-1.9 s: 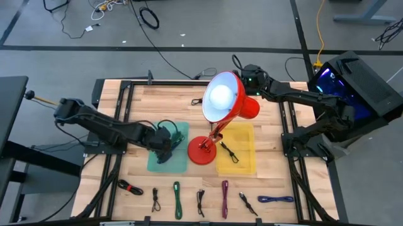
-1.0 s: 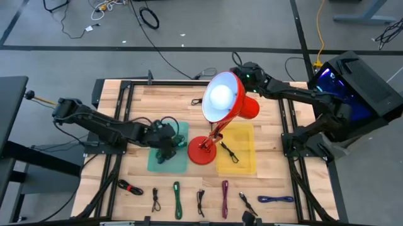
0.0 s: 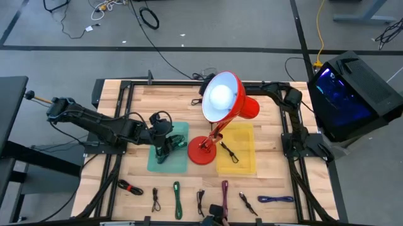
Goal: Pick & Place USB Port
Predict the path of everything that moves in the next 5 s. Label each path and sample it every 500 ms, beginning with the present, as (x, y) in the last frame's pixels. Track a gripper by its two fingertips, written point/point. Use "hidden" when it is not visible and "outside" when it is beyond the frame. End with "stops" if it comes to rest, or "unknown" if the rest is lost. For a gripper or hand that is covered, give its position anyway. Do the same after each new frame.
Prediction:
black USB cable: (204, 102) (204, 102) (204, 102) (204, 101) (205, 101) (205, 100) (205, 100) (205, 100) (206, 100) (206, 96) (204, 92)
robot's right gripper: (202, 101)/(203, 97) (202, 102)/(204, 97) (203, 102)/(204, 98) (203, 102)/(204, 99) (206, 101)/(206, 99) (207, 99)/(207, 98) (206, 100)/(207, 96) (206, 102)/(208, 96) (210, 102)/(210, 101) (211, 99)/(211, 99) (208, 89)/(208, 89)

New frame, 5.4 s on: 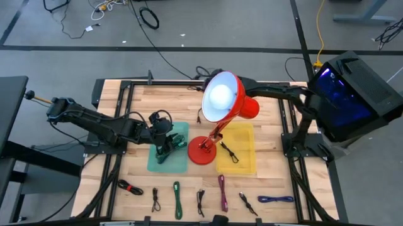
black USB cable: (201, 90) hidden hidden hidden (238, 149) stops
robot's right gripper: (204, 92)/(204, 92) (215, 93)/(216, 93) (234, 115)/(234, 115) (242, 141)/(242, 141) (243, 151)/(243, 150) (237, 153)/(240, 149) (244, 148)/(247, 144) (252, 167)/(256, 163) (262, 187)/(266, 184) (269, 199)/(272, 195) (273, 202)/(276, 198)

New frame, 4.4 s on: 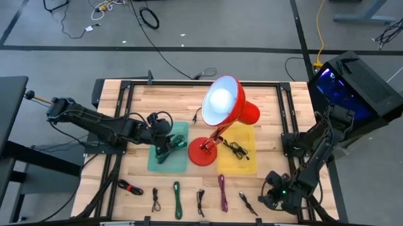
blue cable bundle: (276, 199) (276, 199) (276, 200) (274, 192) (270, 178) (260, 161) hidden hidden hidden hidden hidden
robot's left gripper: (171, 127)/(174, 135) (171, 128)/(174, 136) (171, 128)/(174, 136) (171, 128)/(174, 136) (173, 129)/(177, 137) (177, 127)/(181, 135) (187, 114)/(190, 123) (199, 105)/(201, 114) (208, 100)/(208, 109) (209, 102)/(209, 110) (209, 104)/(209, 105)
robot's right gripper: (266, 197)/(269, 193) (273, 202)/(277, 198) (271, 203)/(274, 199) (273, 197)/(273, 197) (266, 177)/(266, 177) (258, 160)/(258, 160) (239, 137)/(239, 137) (224, 116)/(224, 116) (211, 115)/(211, 115) (210, 109)/(210, 109) (210, 108)/(210, 108)

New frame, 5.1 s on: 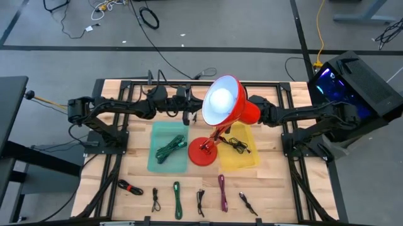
robot's left gripper: (209, 104)/(209, 104) (206, 97)/(206, 97) (208, 106)/(208, 108) (208, 98)/(209, 106) (208, 98)/(209, 107) (209, 102)/(209, 105) (209, 102)/(209, 103) (202, 96)/(202, 97) (180, 109)/(180, 109) (170, 127)/(171, 127) (169, 136)/(170, 137)
robot's right gripper: (210, 108)/(210, 108) (212, 103)/(212, 103) (212, 102)/(212, 102) (211, 103)/(211, 103) (211, 105)/(211, 105) (210, 108)/(210, 108) (210, 109)/(210, 107) (213, 110)/(215, 106) (222, 112)/(224, 108) (224, 120)/(226, 116) (224, 119)/(226, 115)

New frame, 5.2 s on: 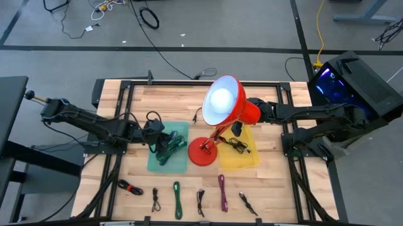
robot's left gripper: (170, 136)/(171, 139) (173, 134)/(176, 141) (168, 157)/(168, 163) (153, 183)/(154, 187) (139, 197)/(142, 202) (126, 188)/(127, 196) (128, 189)/(128, 196) (135, 185)/(135, 193) (137, 179)/(137, 187) (137, 183)/(136, 190) (137, 187)/(136, 195)

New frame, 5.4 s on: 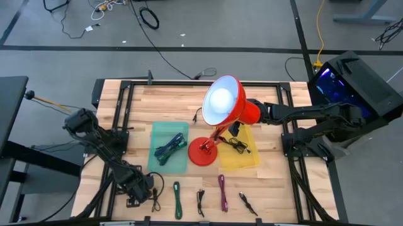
black cable with red strap: (129, 189) (134, 188) (152, 143) (170, 129) (188, 116) (204, 108) hidden hidden hidden (241, 137) (243, 151)
robot's left gripper: (136, 191)/(136, 192) (145, 189)/(145, 190) (156, 140)/(156, 142) (171, 120)/(171, 122) (187, 107)/(187, 108) (213, 106)/(213, 107) (219, 105)/(219, 107) (218, 99)/(218, 103) (215, 97)/(215, 101) (213, 98)/(213, 102) (200, 102)/(199, 105)
robot's right gripper: (222, 119)/(224, 115) (223, 118)/(225, 114) (219, 118)/(220, 113) (216, 116)/(217, 112) (213, 114)/(214, 109) (214, 112)/(215, 107) (215, 109)/(215, 107) (220, 106)/(220, 105) (237, 119)/(237, 118) (244, 140)/(244, 139) (243, 157)/(245, 153)

